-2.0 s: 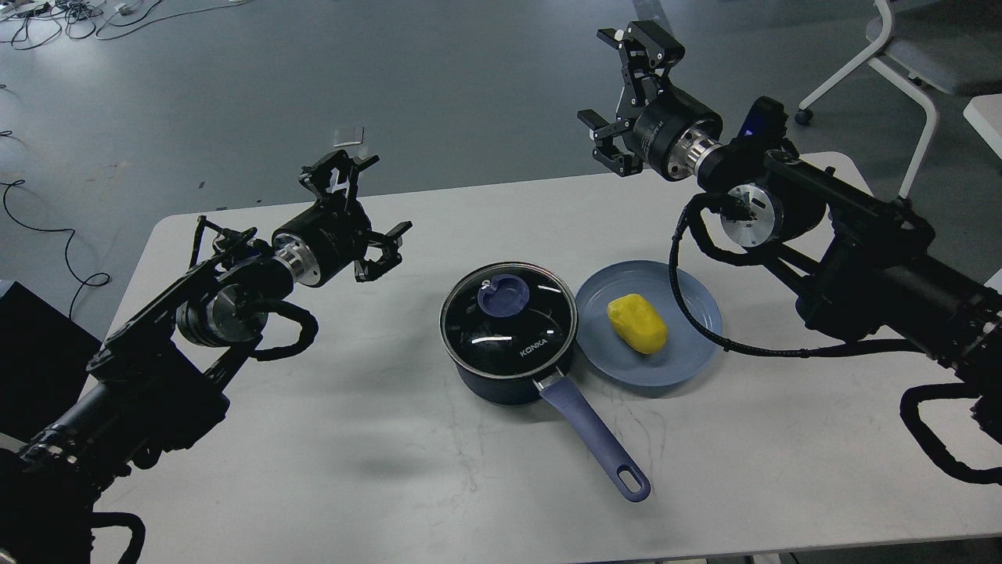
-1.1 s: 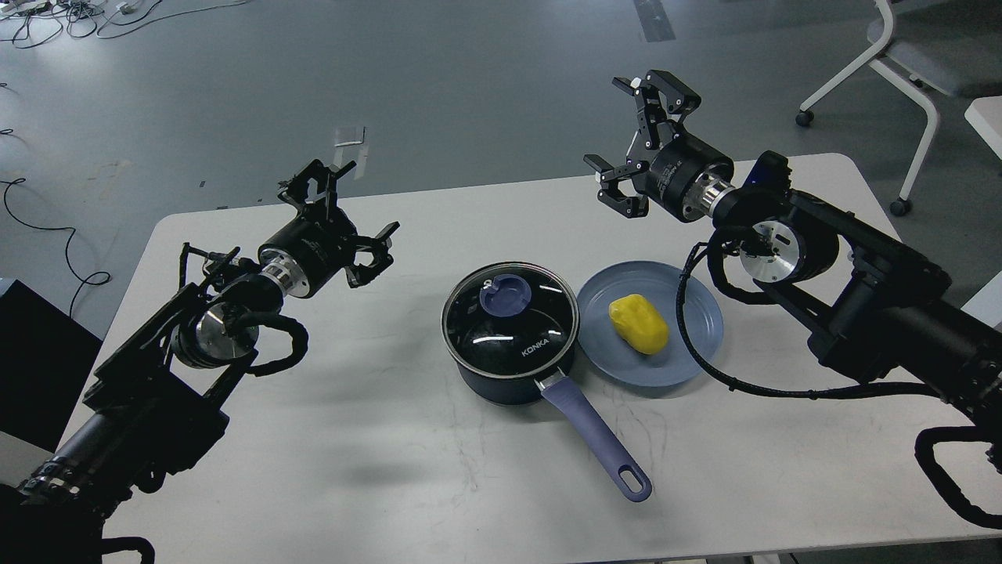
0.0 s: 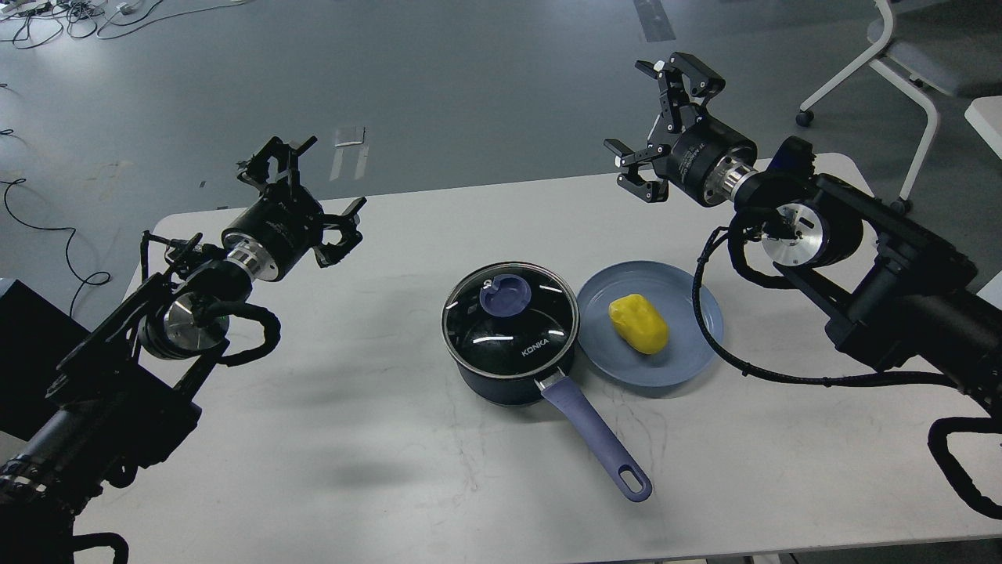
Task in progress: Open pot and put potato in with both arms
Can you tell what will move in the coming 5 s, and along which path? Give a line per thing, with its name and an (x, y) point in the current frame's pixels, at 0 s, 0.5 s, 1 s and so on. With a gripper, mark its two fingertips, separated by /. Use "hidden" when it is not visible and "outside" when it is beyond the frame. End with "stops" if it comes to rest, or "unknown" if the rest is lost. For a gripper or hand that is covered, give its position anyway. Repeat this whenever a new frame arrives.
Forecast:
glass lid with blue knob: (509, 320) (509, 320) (509, 320) (509, 320) (509, 320) (509, 320) (509, 320) (510, 320) (512, 321) (511, 315) (491, 294)
robot's left gripper: (308, 134)/(356, 188) (317, 4)/(326, 63) (530, 173)/(477, 139) (573, 271)/(531, 214) (591, 289)/(550, 235) (564, 308)/(526, 254) (555, 317)/(517, 264) (545, 320)/(508, 269) (541, 316)/(508, 274) (528, 307)/(506, 279) (523, 278)/(499, 252)
robot's right gripper: (643, 62)/(611, 133) (688, 63)/(648, 131) (727, 85)/(684, 149) (748, 87)/(705, 151) (749, 90)/(708, 155) (749, 92)/(708, 156) (750, 95)/(709, 159) stops

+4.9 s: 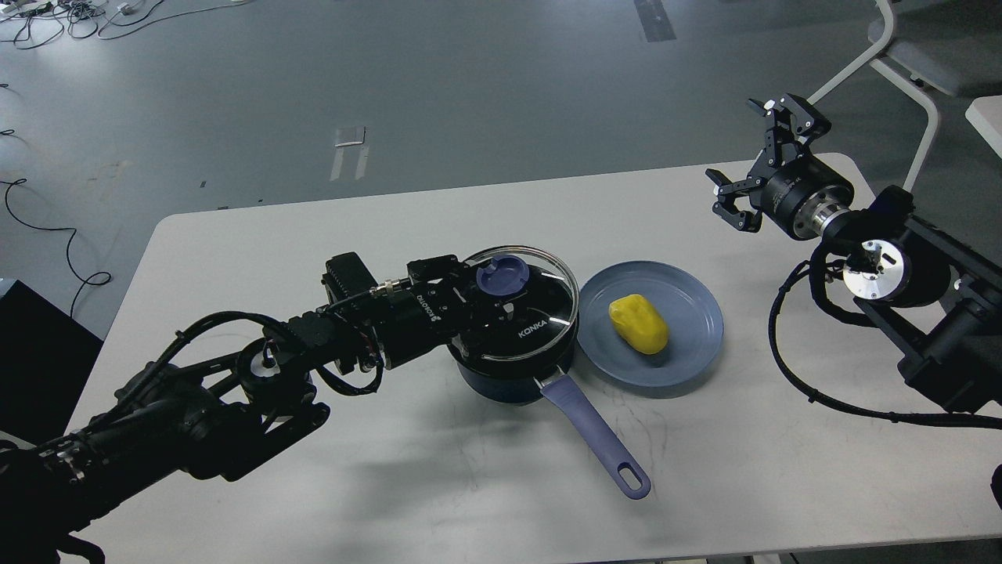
glass lid with blue knob: (512, 302) (392, 254) (321, 335) (331, 338) stops
yellow potato: (637, 323) (637, 323) (637, 323) (637, 323) (637, 323) (637, 323) (637, 323) (637, 323) (633, 315) (619, 269) (536, 291)
robot's left gripper: (529, 288)/(506, 262) (406, 238)/(379, 218) (333, 319)/(305, 305) (349, 324)/(305, 310) (348, 327)/(301, 314) (261, 67)/(254, 118) (379, 54)/(397, 129) (382, 98)/(398, 168) stops
robot's right gripper: (755, 100)/(714, 163) (759, 90)/(718, 155) (753, 94)/(713, 159) (753, 98)/(714, 162) (751, 100)/(712, 164) (733, 85)/(724, 150) (666, 215)/(704, 218) (620, 315)/(659, 303) (621, 328)/(638, 321) (613, 248)/(626, 241) (505, 299)/(541, 264)

